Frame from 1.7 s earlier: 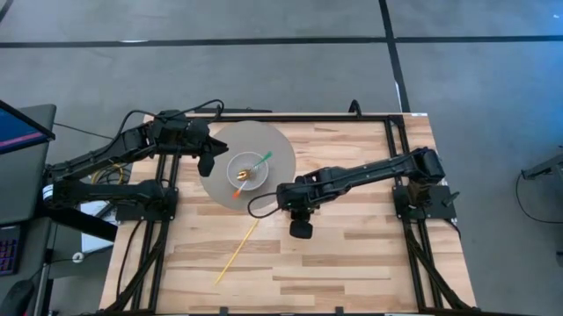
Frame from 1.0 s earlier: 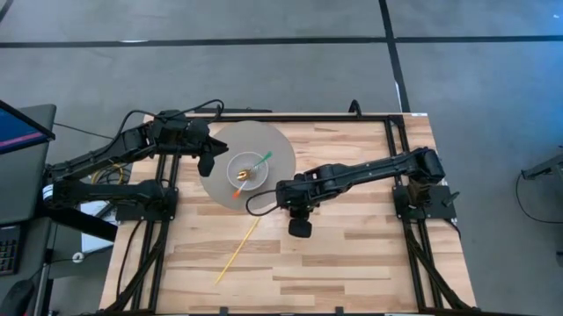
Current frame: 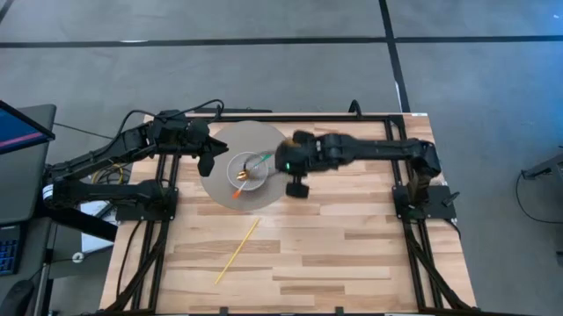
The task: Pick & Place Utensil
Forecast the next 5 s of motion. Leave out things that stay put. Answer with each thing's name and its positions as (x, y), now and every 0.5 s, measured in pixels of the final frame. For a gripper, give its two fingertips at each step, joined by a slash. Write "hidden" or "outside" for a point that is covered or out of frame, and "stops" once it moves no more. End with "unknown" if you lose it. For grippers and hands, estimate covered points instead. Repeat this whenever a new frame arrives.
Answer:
amber cup: (291, 154) (282, 143) (275, 138) (271, 140) stops
robot's left gripper: (227, 145)/(228, 149) (227, 145)/(228, 149) (227, 145)/(228, 149) (227, 145)/(228, 148) (227, 145)/(228, 148) (227, 146)/(228, 149) (233, 189)/(233, 192) (227, 224)/(228, 227) (245, 228)/(247, 232) (253, 225)/(256, 232) (255, 223)/(256, 229)
robot's right gripper: (289, 166)/(289, 165) (277, 134)/(277, 134) (276, 139)/(276, 138) (274, 144)/(274, 142) (272, 144)/(273, 138) (276, 136)/(276, 130) (301, 169)/(300, 162) (309, 170)/(309, 164) (305, 161)/(304, 154) stops

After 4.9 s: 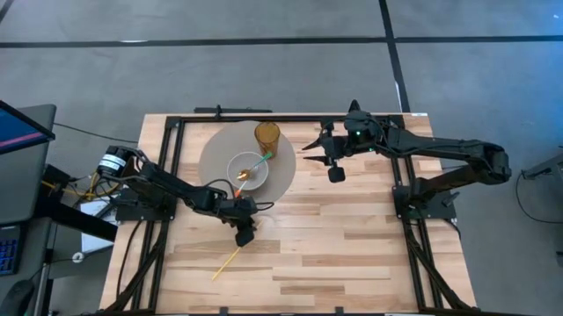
yellow straw: (238, 249) (238, 249) (238, 249) (223, 229) hidden (251, 124) (263, 122) stops
robot's left gripper: (255, 223)/(256, 229) (255, 223)/(257, 229) (256, 225)/(257, 231) (257, 228)/(257, 228) (250, 174)/(250, 174) (244, 119)/(244, 119) (263, 103)/(263, 103) (268, 106)/(269, 107) (266, 103)/(270, 111) (234, 124)/(236, 130) (202, 154)/(202, 154)
robot's right gripper: (303, 158)/(302, 151) (303, 158)/(302, 151) (303, 158)/(302, 151) (302, 167)/(301, 160) (304, 173)/(303, 166) (306, 174)/(304, 167) (306, 174)/(304, 167) (307, 175)/(305, 168) (307, 175)/(305, 169) (322, 176)/(321, 169) (344, 165)/(344, 158)

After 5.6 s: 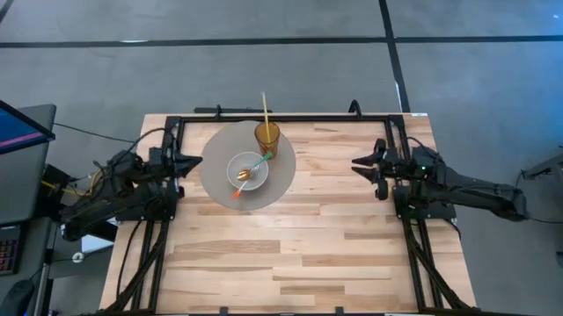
robot's left gripper: (202, 158)/(202, 159) (211, 161)/(211, 161) (216, 162)/(216, 163) (222, 165)/(222, 165) stops

